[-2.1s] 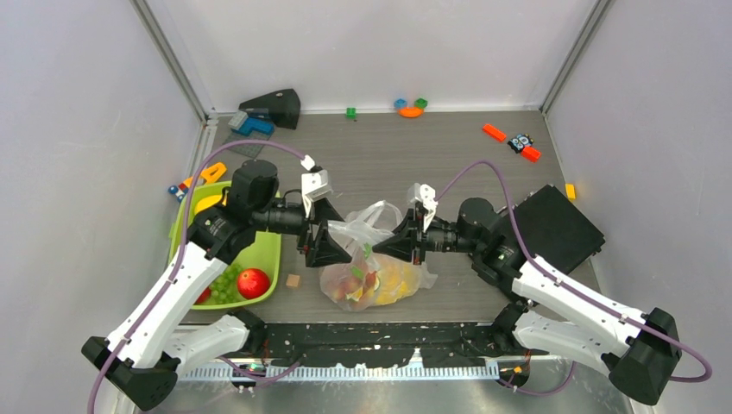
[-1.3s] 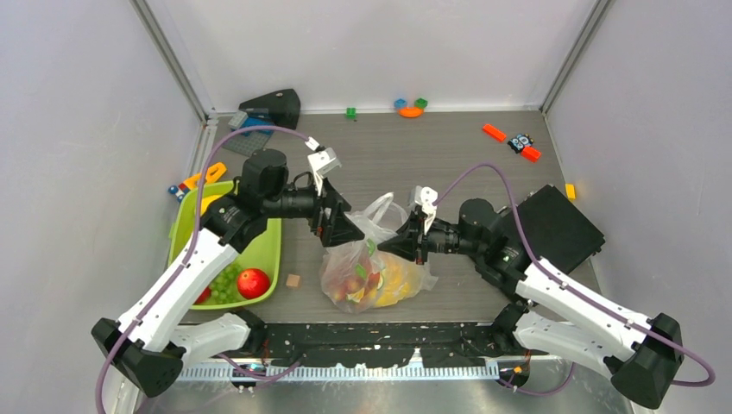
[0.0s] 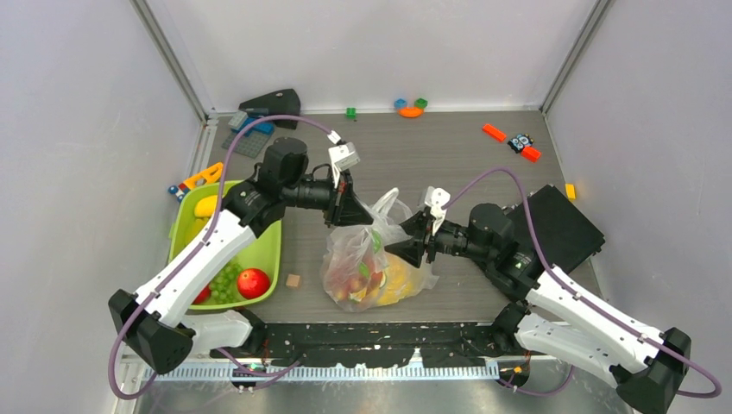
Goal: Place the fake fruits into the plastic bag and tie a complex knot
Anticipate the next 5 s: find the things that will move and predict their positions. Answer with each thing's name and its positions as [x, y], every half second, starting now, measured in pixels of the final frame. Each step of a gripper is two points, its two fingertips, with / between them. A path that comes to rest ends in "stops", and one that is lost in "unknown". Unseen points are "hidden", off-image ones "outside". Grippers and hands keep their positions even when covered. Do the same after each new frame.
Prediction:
robot's right gripper: [386, 247]/[393, 228] [392, 218]/[405, 198] [381, 213]/[388, 203] [379, 210]/[383, 203] [378, 208]/[382, 204] [373, 209]/[374, 209] [369, 208]/[369, 208] [366, 211]/[371, 205] [376, 246]/[396, 211] [366, 250]/[387, 217] [392, 217]/[395, 214]

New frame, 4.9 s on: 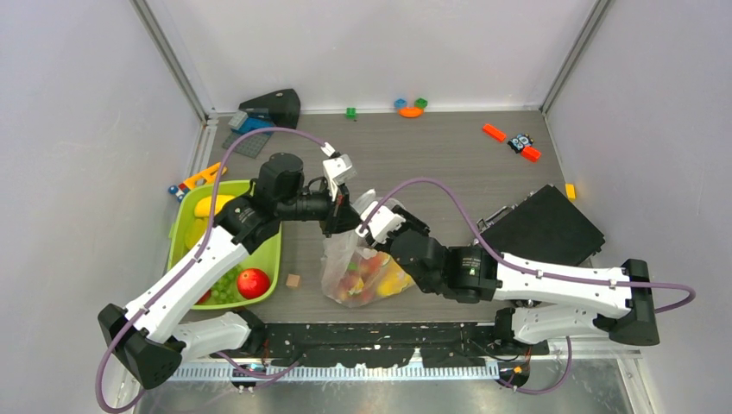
robot's left gripper: [366, 221]/[366, 222] [370, 216]/[371, 217] [369, 217]/[370, 218] [368, 217]/[369, 218] [368, 218]/[369, 219] [368, 217]/[370, 221] [369, 219]/[369, 220] [366, 225]/[367, 226] [366, 231]/[368, 233] [370, 232]/[373, 240] [371, 230]/[375, 238]
robot's right gripper: [387, 222]/[399, 210] [396, 210]/[397, 210] [396, 225]/[424, 201] [376, 204]/[395, 184] [361, 199]/[370, 188] [367, 189]/[368, 188] [374, 201]/[375, 200] [366, 236]/[367, 235] [370, 239]/[371, 238] stops

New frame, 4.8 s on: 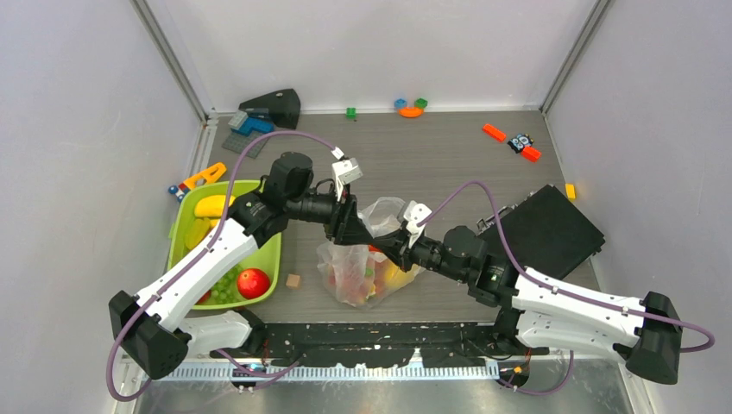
robot's left gripper: [371, 231]/[375, 240] [370, 229]/[374, 236] [370, 235]/[371, 237] [365, 227]/[365, 228] [367, 230]/[368, 231] [370, 238]/[371, 239] [372, 241]/[372, 243] [371, 247]/[372, 248] [375, 253]/[375, 254] [379, 257]/[380, 259] [373, 234]/[386, 273]
robot's right gripper: [372, 241]/[373, 240] [370, 247]/[370, 246] [371, 249]/[372, 248] [374, 256]/[391, 230] [381, 226]/[398, 216] [381, 241]/[392, 243] [372, 244]/[381, 248] [374, 246]/[380, 252] [375, 242]/[380, 250] [373, 245]/[376, 248] [382, 235]/[382, 235]

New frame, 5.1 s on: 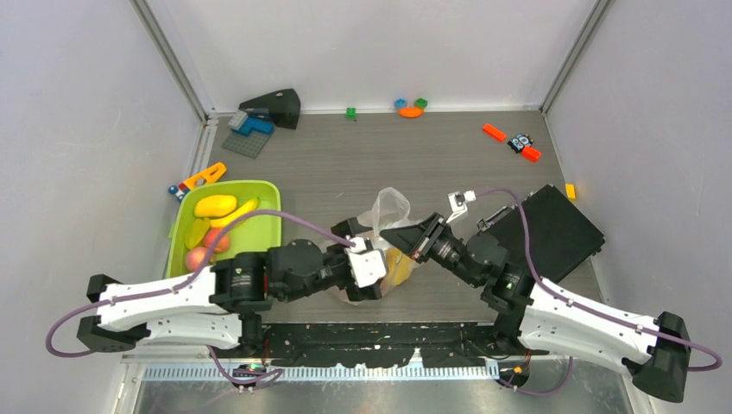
clear plastic bag of fake fruit: [373, 254] [365, 237] [354, 243] [350, 263] [356, 262] [355, 262] [355, 259] [356, 259] [358, 259] [358, 260] [364, 259]
robot's left gripper: [373, 230]/[387, 273] [332, 190]/[358, 230] [349, 209]/[372, 231] [358, 213]/[376, 224] [377, 227]/[387, 233] [367, 228]/[375, 236] [348, 227]/[361, 238] [359, 222]/[368, 234] [372, 228]/[380, 239] [377, 235]/[387, 244] [386, 234]/[395, 242]
robot's right gripper: [383, 231]/[383, 231] [367, 188]/[367, 188] [364, 228]/[364, 227] [365, 229]/[365, 228] [366, 230]/[366, 229] [369, 228]/[369, 228] [372, 225]/[372, 224] [377, 228]/[377, 228] stops

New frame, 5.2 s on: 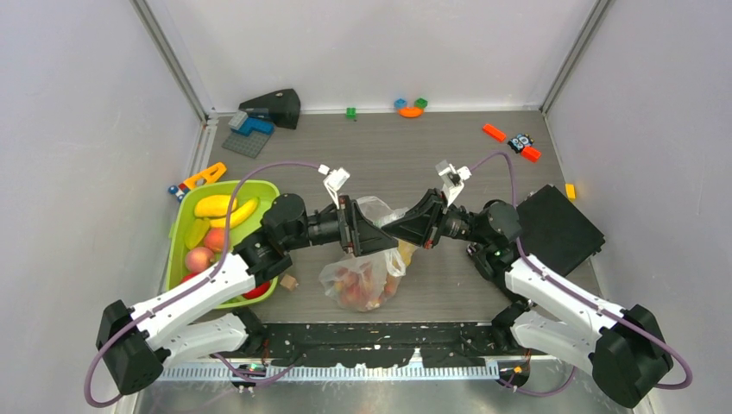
robot's left gripper: [389, 234]/[398, 241] [394, 231]/[402, 237] [385, 228]/[391, 234] [375, 220]/[381, 224] [377, 218]/[379, 218] [377, 217]/[378, 217] [377, 216]/[377, 216] [377, 217]/[377, 217] [371, 216]/[371, 216] [354, 218]/[355, 218] [341, 203]/[342, 203]
robot's right gripper: [382, 227]/[382, 226] [384, 229]/[384, 228] [384, 230]/[384, 229] [384, 229]/[384, 228] [384, 229]/[384, 229] [385, 230]/[385, 229] [391, 246]/[394, 231] [397, 257]/[402, 243] [389, 265]/[389, 265] [393, 272]/[393, 272] [397, 265]/[398, 265]

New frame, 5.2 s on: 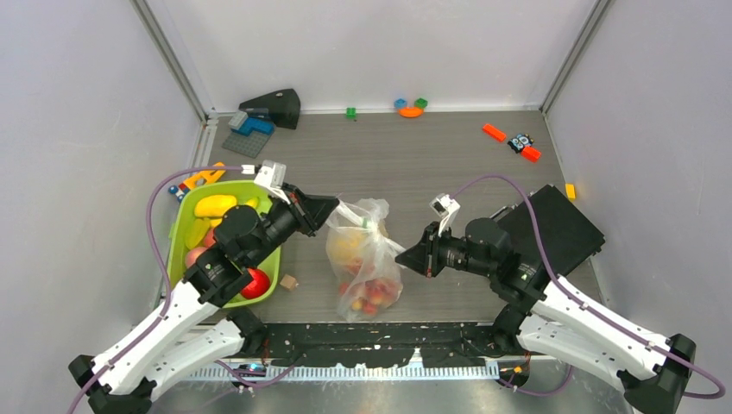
clear plastic bag of fake fruit: [364, 258] [363, 262] [362, 264] [361, 264] [361, 264] [360, 262] [368, 234] [370, 215] [366, 208] [369, 204] [372, 210]
robot's left gripper: [335, 196]/[335, 196] [313, 200]/[314, 200] [311, 203]/[317, 203] [311, 214]/[330, 209] [323, 207]/[331, 203] [321, 201]/[322, 201] [321, 179]/[322, 180] [310, 192]/[312, 192] [303, 182]/[305, 182] [299, 193]/[300, 192] [280, 183]/[281, 183]
robot's right gripper: [397, 258]/[398, 258] [397, 270]/[398, 270] [394, 277]/[395, 276] [390, 279]/[391, 279] [389, 280]/[390, 280] [392, 276]/[392, 276] [418, 212]/[419, 211] [440, 184]/[441, 184] [441, 180]/[442, 180] [447, 174]/[448, 174] [484, 175]/[485, 175]

